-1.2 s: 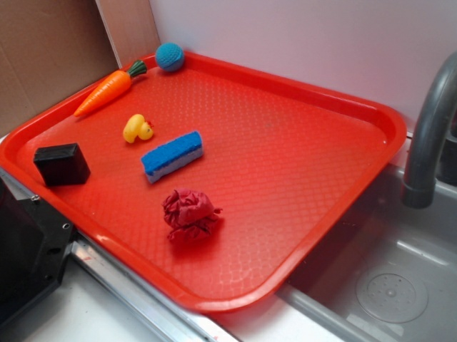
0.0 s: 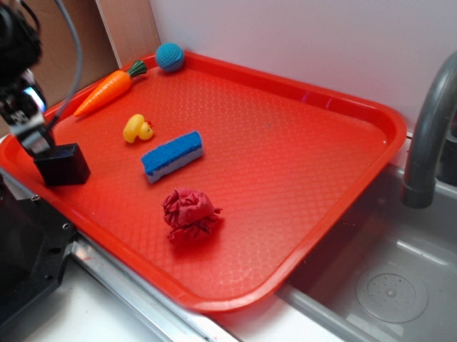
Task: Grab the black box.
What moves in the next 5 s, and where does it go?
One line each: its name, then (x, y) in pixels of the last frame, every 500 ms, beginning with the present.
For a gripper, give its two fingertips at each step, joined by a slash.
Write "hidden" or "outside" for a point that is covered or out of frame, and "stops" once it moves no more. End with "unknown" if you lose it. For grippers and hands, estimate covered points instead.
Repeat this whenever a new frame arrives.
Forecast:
black box: (62, 165) (62, 165) (56, 172) (56, 176) (60, 174) (60, 174) (60, 174) (72, 172) (84, 170) stops
robot's right gripper: (48, 110)/(58, 142) (83, 146)/(90, 176) (98, 178)/(103, 201) (84, 137)/(88, 146) (84, 95)/(87, 113) (42, 116)/(36, 152) (40, 147)/(36, 180) (53, 154)/(51, 189) (72, 152)/(73, 186) (58, 126)/(78, 156) (69, 146)/(94, 175)

